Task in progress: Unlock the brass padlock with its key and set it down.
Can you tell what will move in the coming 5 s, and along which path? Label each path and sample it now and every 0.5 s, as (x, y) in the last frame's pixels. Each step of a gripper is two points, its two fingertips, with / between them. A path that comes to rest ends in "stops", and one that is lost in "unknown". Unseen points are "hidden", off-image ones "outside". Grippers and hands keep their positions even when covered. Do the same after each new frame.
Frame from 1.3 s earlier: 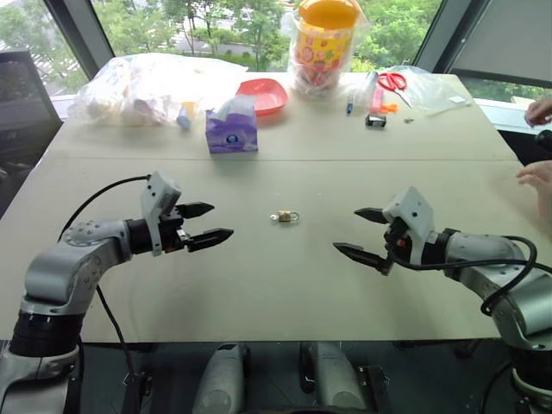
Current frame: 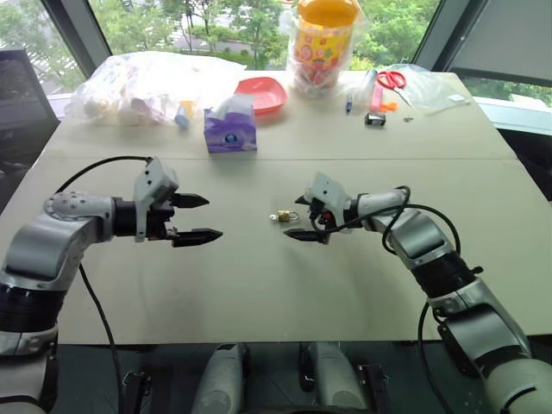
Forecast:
brass padlock: (288, 216) (283, 216) (289, 193) (293, 172) (292, 168) (292, 168) (291, 169) (289, 174) (289, 177) (288, 177) (285, 169)
small silver key: (274, 216) (270, 216) (274, 192) (278, 171) (277, 166) (276, 166) (276, 168) (274, 172) (273, 176) (273, 176) (270, 167)
left gripper: (210, 202)/(223, 234) (216, 211)/(233, 240) (231, 186)/(246, 207) (255, 163)/(266, 176) (270, 163)/(276, 170) (273, 165)/(277, 170) (275, 166)/(279, 171) (273, 167)/(278, 173) (274, 173)/(275, 176) (271, 171)/(273, 176) (262, 158)/(268, 168)
right gripper: (294, 201)/(283, 232) (278, 207)/(273, 225) (279, 184)/(277, 199) (283, 162)/(280, 179) (282, 159)/(279, 176) (281, 158)/(279, 175) (281, 159)/(278, 176) (280, 164)/(277, 180) (279, 168)/(276, 184) (279, 168)/(276, 184) (275, 159)/(273, 175)

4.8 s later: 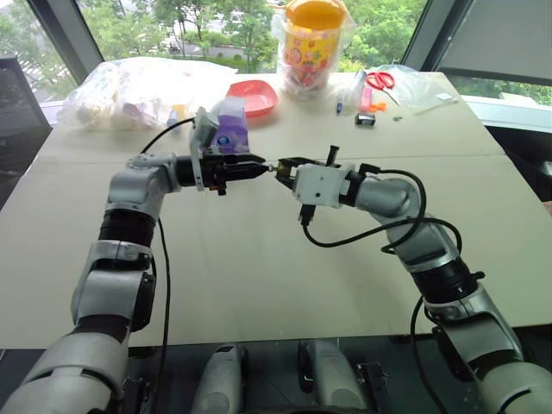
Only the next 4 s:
brass padlock: (287, 170) (286, 170) (286, 170) (284, 171) (283, 174) (286, 179) (286, 182) (298, 192) (308, 212)
small silver key: (272, 168) (270, 168) (271, 168) (269, 170) (268, 173) (271, 176) (272, 175) (285, 185) (296, 207)
left gripper: (266, 160)/(269, 168) (270, 162)/(276, 172) (277, 166)/(281, 174) (276, 168)/(279, 174) (275, 172)/(278, 177) (278, 175)/(281, 180) (278, 176)/(280, 181) (291, 186)/(293, 191) (302, 205)/(304, 209)
right gripper: (278, 160)/(275, 177) (275, 159)/(274, 176) (276, 160)/(274, 177) (288, 159)/(286, 171) (300, 161)/(298, 166) (296, 172)/(294, 176) (296, 183)/(294, 187) (346, 190)/(343, 193) (335, 216)/(333, 220)

